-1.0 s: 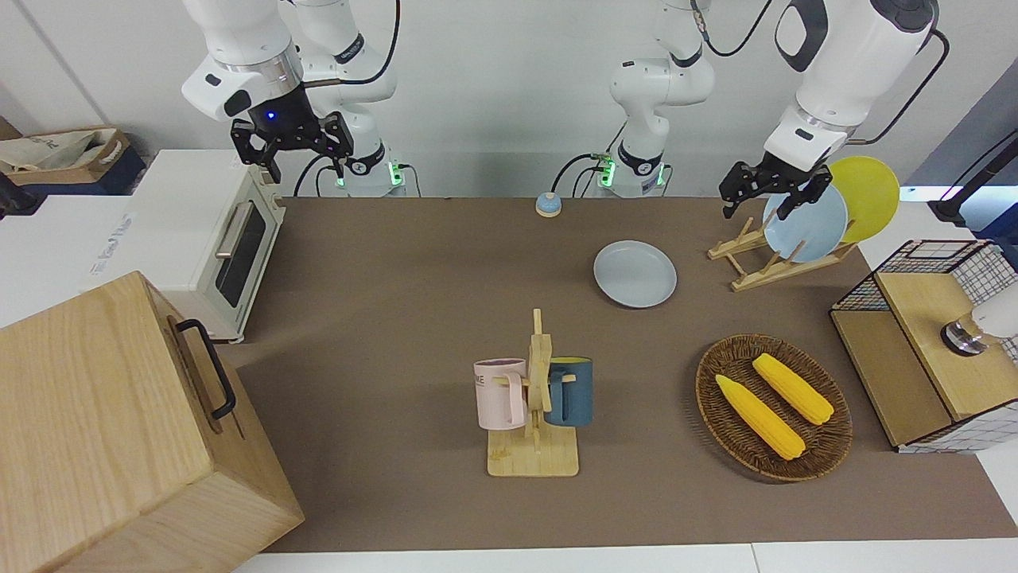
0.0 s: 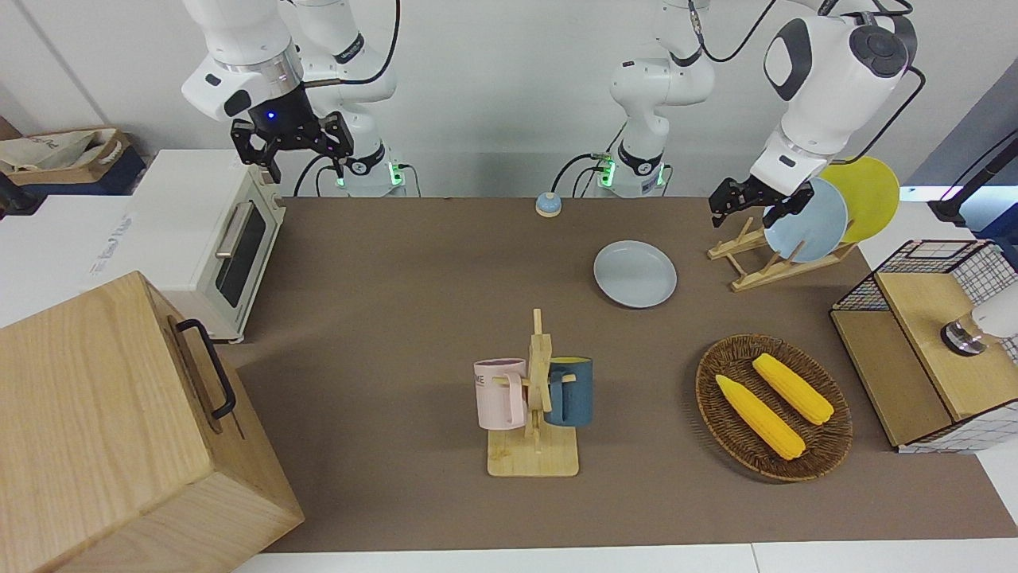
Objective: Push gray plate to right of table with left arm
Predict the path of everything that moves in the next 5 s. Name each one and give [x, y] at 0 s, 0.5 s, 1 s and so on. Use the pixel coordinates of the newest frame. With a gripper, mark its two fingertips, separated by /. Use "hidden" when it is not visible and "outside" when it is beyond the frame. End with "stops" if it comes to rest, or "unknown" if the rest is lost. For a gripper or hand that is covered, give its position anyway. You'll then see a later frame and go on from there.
gray plate: [635, 274] [635, 274] [635, 274] [635, 274] [635, 274] [635, 274] [634, 274] [633, 274] [628, 274] [593, 278] [542, 280]
robot's left gripper: [717, 223]/[764, 224] [702, 232]/[745, 232] [685, 243]/[727, 243] [675, 252]/[714, 252] [664, 260]/[701, 258] [653, 270]/[688, 269] [656, 273]/[681, 272] [668, 274]/[670, 274] [666, 274]/[668, 274] [630, 274]/[631, 274] [586, 276]/[587, 275]

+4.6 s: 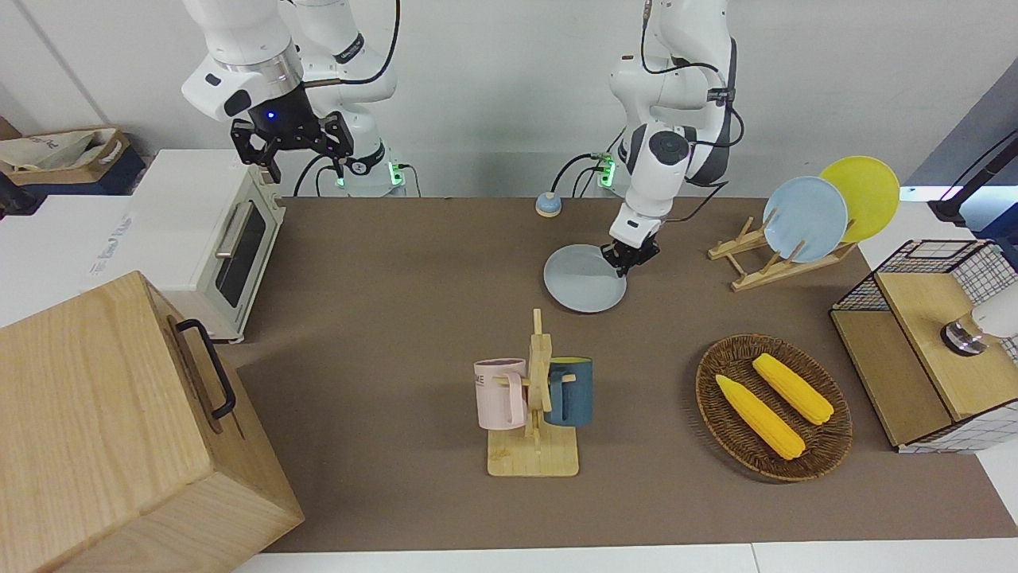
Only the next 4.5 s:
gray plate: [585, 279] [532, 281] [478, 283] [442, 286] [416, 284] [402, 281] stops
robot's left gripper: [620, 275]/[621, 274] [577, 276]/[578, 275] [512, 275]/[514, 275] [476, 276]/[478, 276] [447, 271]/[448, 271] [432, 270]/[439, 269] [426, 267]/[461, 261] [462, 266]/[501, 260] [534, 249]/[576, 244] [609, 233]/[654, 230]

